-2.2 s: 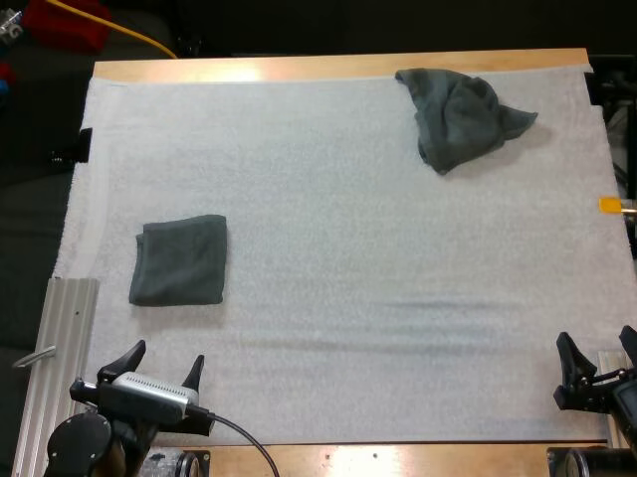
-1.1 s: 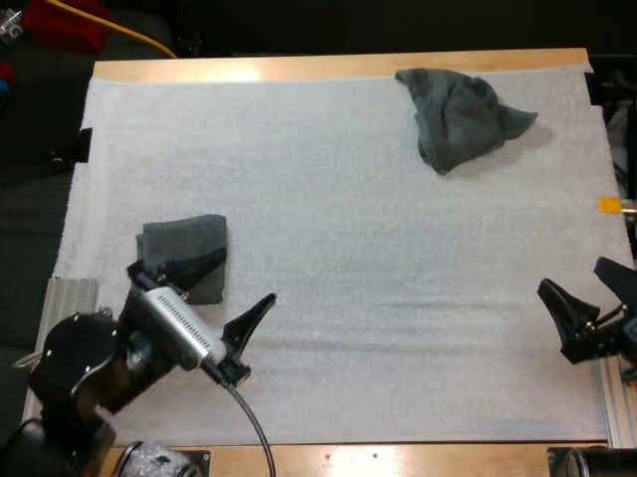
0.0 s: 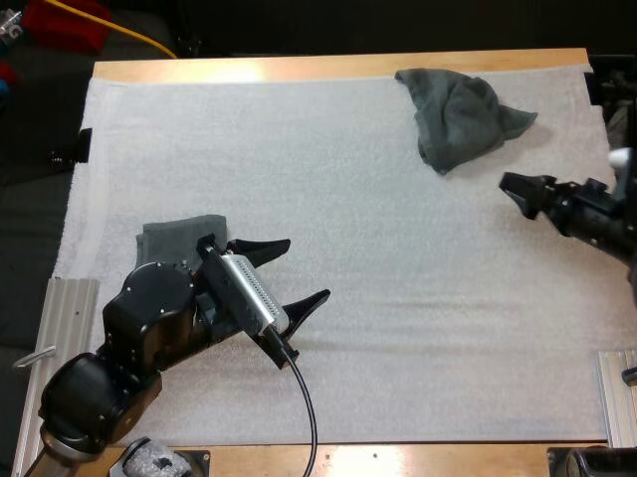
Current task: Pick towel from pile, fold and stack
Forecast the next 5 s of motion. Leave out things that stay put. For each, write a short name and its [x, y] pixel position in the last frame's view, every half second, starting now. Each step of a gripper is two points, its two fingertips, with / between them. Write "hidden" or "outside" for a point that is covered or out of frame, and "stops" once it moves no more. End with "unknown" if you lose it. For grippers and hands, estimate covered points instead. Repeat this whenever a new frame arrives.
dark grey towel: [461, 116] [460, 116] [459, 115] [445, 113] [449, 132] [445, 179] [395, 239] [391, 256] stops
robot's left gripper: [289, 251]/[326, 291] [289, 251]/[326, 291] [289, 251]/[326, 291] [289, 251]/[326, 291] [289, 254]/[326, 289] [281, 282]/[319, 309] [281, 283]/[318, 310] [281, 283]/[318, 310] [272, 311]/[309, 337] [279, 317]/[314, 344] [280, 319]/[315, 346]
robot's right gripper: [506, 188]/[547, 183] [457, 148]/[488, 165] [451, 129]/[477, 153] [444, 127]/[445, 128] [456, 97]/[458, 97] [437, 192]/[439, 191] [384, 209]/[409, 194] [409, 259]/[457, 231] [448, 229]/[501, 207] [477, 239]/[526, 228] [464, 233]/[509, 226]

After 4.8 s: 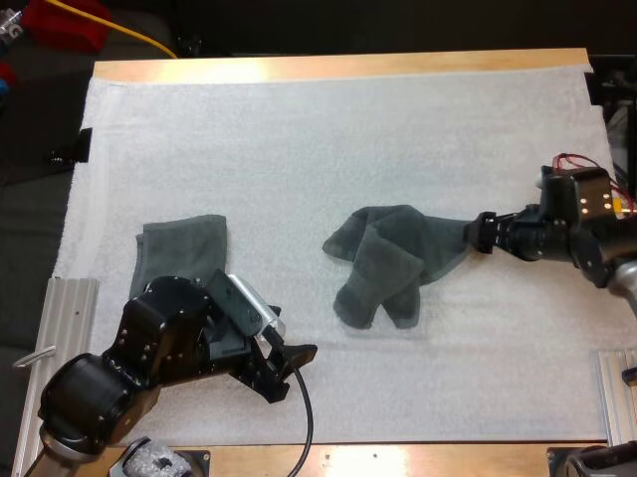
dark grey towel: [391, 256] [391, 256] [391, 256] [391, 256] [393, 254] [416, 253] [386, 255] [313, 258] [285, 261] [324, 262] [365, 244]
robot's right gripper: [471, 236]/[518, 227] [452, 223]/[495, 221] [454, 219]/[486, 221] [460, 224]/[479, 226] [466, 223]/[467, 223] [479, 172]/[480, 172] [393, 179]/[393, 178] [317, 175]/[317, 174] [312, 208]/[313, 207] [387, 165]/[388, 165] [429, 149]/[455, 142]

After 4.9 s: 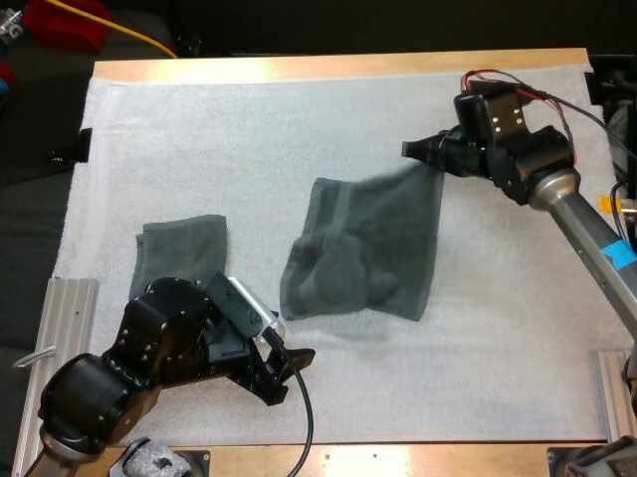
dark grey towel: [365, 242] [365, 248] [365, 248] [365, 248] [365, 248] [365, 248] [365, 248] [365, 248] [368, 251] [376, 259] [377, 260]
robot's left gripper: [279, 324]/[313, 350] [279, 324]/[313, 350] [273, 319]/[309, 344] [243, 305]/[287, 325] [226, 310]/[273, 328] [225, 313]/[271, 331] [224, 320]/[270, 338] [222, 324]/[268, 341] [223, 323]/[269, 339] [264, 305]/[307, 317] [264, 295]/[306, 294]
robot's right gripper: [438, 145]/[450, 142] [415, 174]/[461, 160] [417, 218]/[460, 200] [430, 269]/[472, 256] [421, 295]/[460, 291] [414, 305]/[448, 309] [404, 303]/[436, 311] [409, 304]/[425, 308] [421, 312]/[423, 313] [439, 328]/[441, 328] [440, 329]/[441, 329]

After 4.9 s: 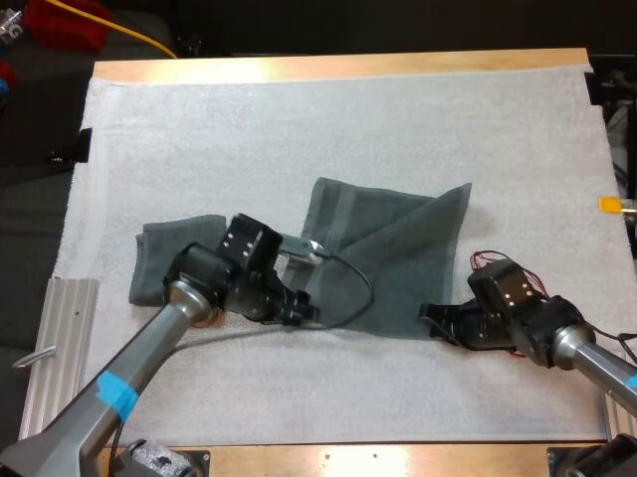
dark grey towel: [377, 260] [377, 260] [377, 260] [377, 260] [377, 260] [377, 261] [371, 261] [369, 291] [376, 337] [391, 381] [396, 393]
robot's left gripper: [270, 300]/[313, 303] [264, 298]/[303, 298] [268, 291]/[306, 302] [273, 300]/[310, 316] [280, 302]/[303, 312] [291, 306]/[293, 307] [279, 302]/[281, 303] [283, 329]/[285, 331] [293, 353]/[295, 355] [316, 388]/[318, 390] [312, 363]/[314, 365]
robot's right gripper: [440, 329]/[441, 329] [440, 329]/[442, 329] [440, 329]/[441, 329] [440, 329]/[441, 329] [440, 329]/[441, 329] [440, 329]/[441, 329] [436, 306]/[438, 306] [449, 299]/[451, 298] [450, 340]/[452, 338] [459, 397]/[461, 395] [453, 376]/[456, 374]

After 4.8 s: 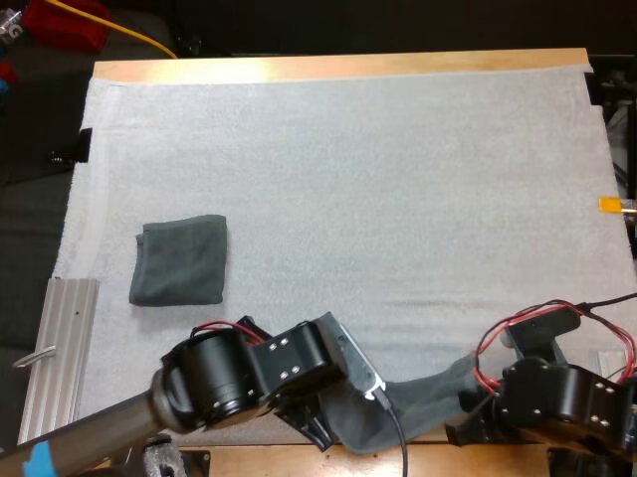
dark grey towel: [400, 407] [389, 370] [378, 333] [375, 315] [375, 304] [374, 292] [375, 285] stops
robot's left gripper: [313, 378]/[315, 380] [300, 333]/[302, 334] [292, 285]/[294, 287] [284, 261]/[286, 262] [295, 246]/[297, 247] [292, 235]/[294, 236] [266, 227]/[303, 242] [257, 243]/[296, 257] [249, 240]/[293, 252] [225, 292]/[271, 298] [212, 333]/[257, 339]
robot's right gripper: [460, 389]/[463, 388] [441, 337]/[443, 336] [428, 273]/[430, 272] [428, 246]/[430, 246] [422, 231]/[424, 231] [436, 214]/[438, 215] [433, 198]/[445, 203] [415, 200]/[461, 206] [432, 229]/[481, 221] [451, 269]/[501, 257] [456, 319]/[506, 305]

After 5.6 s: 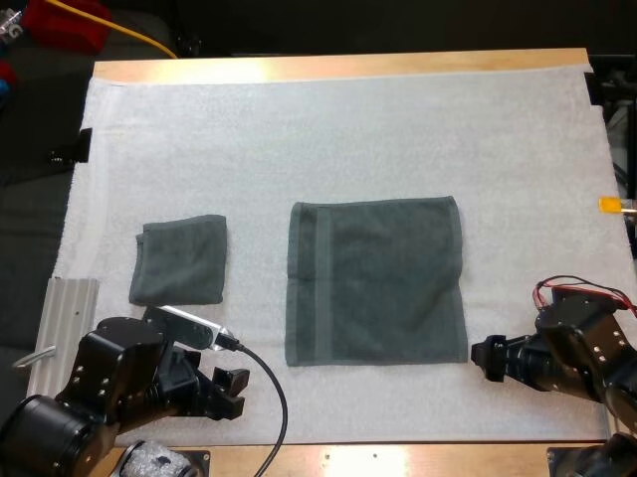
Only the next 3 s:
robot's left gripper: [202, 363]/[247, 370] [205, 371]/[249, 377] [208, 372]/[251, 379] [208, 372]/[251, 379] [208, 372]/[251, 379] [208, 371]/[251, 378] [219, 372]/[261, 374]
robot's right gripper: [476, 355]/[527, 344] [462, 357]/[508, 351] [460, 350]/[497, 360] [453, 352]/[484, 365] [444, 343]/[472, 358] [449, 347]/[464, 356] [456, 353]/[457, 353]

